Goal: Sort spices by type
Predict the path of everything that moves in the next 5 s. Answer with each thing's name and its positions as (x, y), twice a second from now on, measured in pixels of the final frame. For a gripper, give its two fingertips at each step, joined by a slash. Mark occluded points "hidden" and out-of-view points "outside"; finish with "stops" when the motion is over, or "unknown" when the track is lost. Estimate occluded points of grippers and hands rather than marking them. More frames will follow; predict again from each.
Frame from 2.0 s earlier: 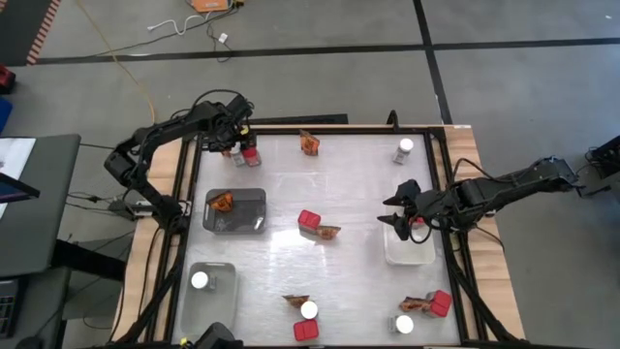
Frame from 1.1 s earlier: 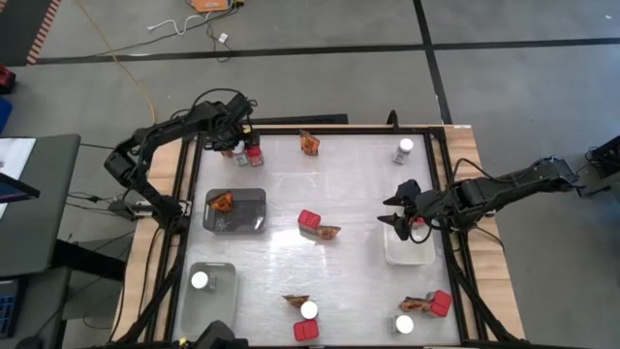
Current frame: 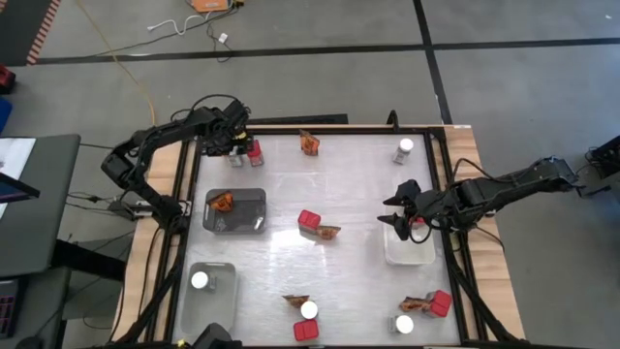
white-capped spice jar: (234, 155) (233, 155) (233, 155) (232, 155) (232, 163) (230, 181) (233, 207) (225, 256) (220, 284) hidden hidden
robot's left gripper: (224, 153)/(241, 152) (226, 150)/(242, 150) (227, 154)/(243, 154) (227, 155)/(241, 155) (228, 159)/(239, 159) (227, 158)/(238, 159) (226, 200)/(236, 205) (228, 254)/(232, 267) (217, 280)/(217, 294) (218, 280)/(218, 294) (223, 276)/(222, 289)
robot's right gripper: (377, 218)/(383, 202) (377, 218)/(383, 202) (377, 217)/(383, 202) (377, 217)/(383, 202) (375, 218)/(381, 203) (372, 220)/(378, 205) (370, 219)/(376, 204) (366, 219)/(370, 205) stops

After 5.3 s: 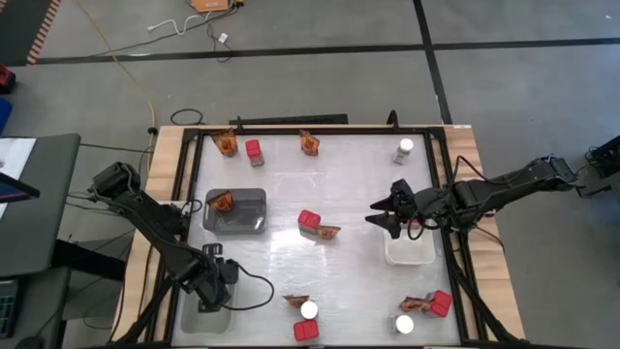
robot's left gripper: (221, 275)/(221, 289) (221, 274)/(220, 291) (217, 276)/(217, 294) (214, 254)/(220, 272) (233, 199)/(247, 208) (231, 147)/(243, 156) (226, 118)/(234, 129) (225, 124)/(230, 136) (223, 128)/(228, 139) (221, 139)/(223, 142) (219, 142)/(219, 142)
robot's right gripper: (365, 218)/(370, 206) (365, 218)/(370, 206) (365, 218)/(370, 206) (365, 220)/(370, 206) (365, 221)/(370, 207) (366, 219)/(371, 206) (363, 194)/(372, 185) (364, 184)/(374, 178) stops

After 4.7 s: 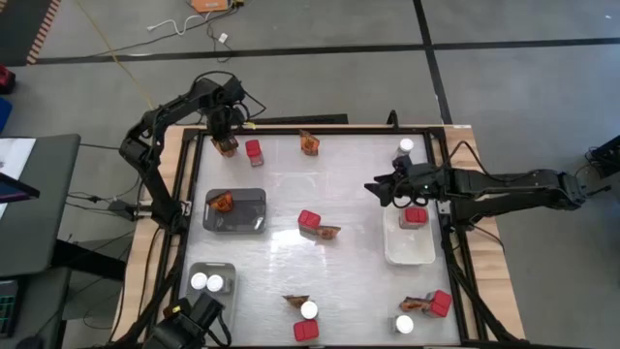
orange spice packet: (225, 144) (227, 154) hidden hidden hidden hidden (225, 215) stops
robot's left gripper: (220, 141)/(220, 141) (220, 151)/(220, 151) (233, 205)/(233, 205) (221, 218)/(221, 218) (214, 217)/(214, 217) (215, 213)/(215, 213) (215, 213)/(215, 213) (215, 215)/(215, 215) (215, 211)/(216, 212) (213, 210)/(217, 214) (219, 199)/(223, 203)
robot's right gripper: (364, 185)/(374, 178) (366, 187)/(376, 180) (365, 191)/(375, 183) (365, 202)/(373, 193) stops

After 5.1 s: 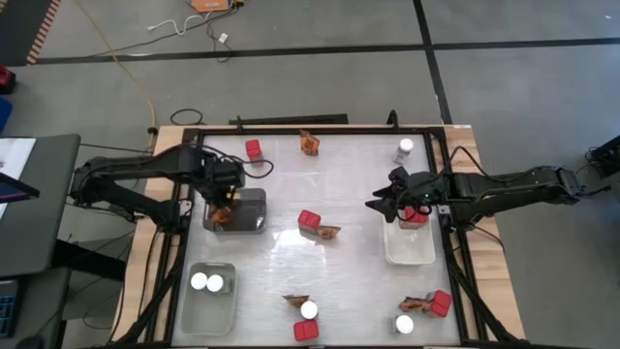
square red-lidded spice container: (309, 223) (309, 223) (309, 223) (309, 223) (309, 223) (313, 223) (333, 220) (352, 218) (374, 220) (399, 228) (415, 234)
robot's left gripper: (221, 195)/(226, 199) (242, 187)/(246, 191) (267, 200)/(268, 206) (272, 221)/(272, 227) (262, 232)/(260, 239) stops
robot's right gripper: (365, 203)/(372, 194) (367, 207)/(373, 193) (361, 213)/(365, 196) (328, 211)/(336, 193) (300, 218)/(308, 201) (307, 226)/(313, 209) (308, 227)/(311, 214) (324, 203)/(328, 187) (387, 234)/(388, 217) (413, 239)/(414, 224) (419, 241)/(419, 226)

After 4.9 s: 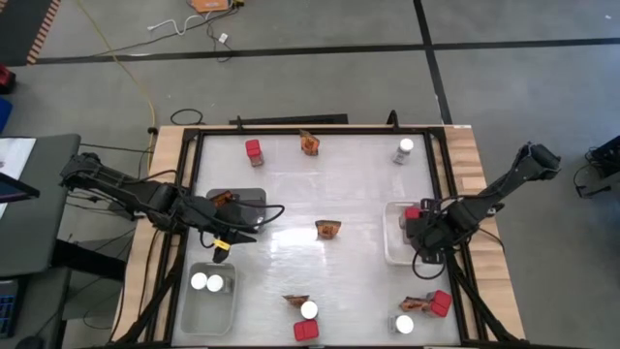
orange spice packet: (415, 304) (415, 304) (415, 304) (415, 304) (415, 304) (415, 304) (415, 304) (415, 304) (408, 294) (384, 257) (365, 234)
robot's left gripper: (258, 234)/(257, 240) (258, 234)/(257, 240) (258, 234)/(257, 240) (258, 234)/(257, 240) (257, 234)/(256, 240) (256, 238)/(255, 244) (256, 237)/(255, 243) (258, 233)/(257, 240) (260, 232)/(259, 239) (267, 226)/(266, 233) (271, 202)/(272, 210)
robot's right gripper: (419, 241)/(419, 226) (418, 242)/(418, 227) (419, 242)/(418, 225) (424, 237)/(425, 220) (417, 241)/(427, 228) (425, 272)/(430, 255) (427, 286)/(431, 268) (427, 306)/(427, 287) (421, 302)/(421, 301) (404, 260)/(404, 260) (368, 230)/(368, 230)

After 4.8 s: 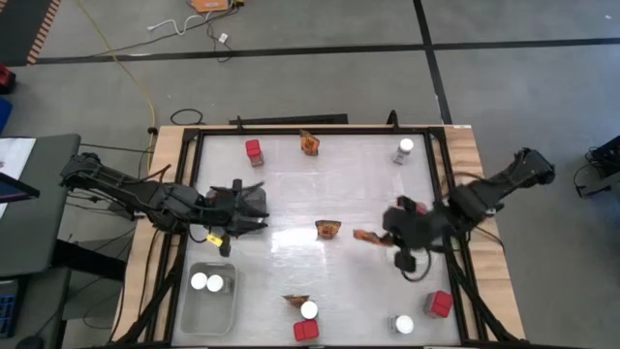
orange spice packet: (371, 238) (358, 230) (345, 222) (341, 220) (340, 220) (339, 220) (328, 217) (304, 215) (273, 213) (247, 212) (240, 217)
robot's left gripper: (269, 216)/(268, 223) (286, 196)/(288, 210) (325, 203)/(328, 218) (342, 207)/(345, 222) (342, 205)/(344, 214) (343, 214)/(343, 214) (339, 214)/(339, 214) (295, 207)/(295, 207) (256, 201)/(256, 201) (244, 206)/(244, 206) (238, 210)/(238, 210)
robot's right gripper: (381, 241)/(381, 241) (358, 225)/(358, 225) (347, 218)/(347, 218) (349, 217)/(349, 217) (347, 217)/(347, 217) (345, 217)/(344, 216) (345, 218)/(343, 212) (355, 213)/(354, 205) (347, 221)/(347, 214) (335, 222)/(337, 217) (328, 217)/(331, 212)

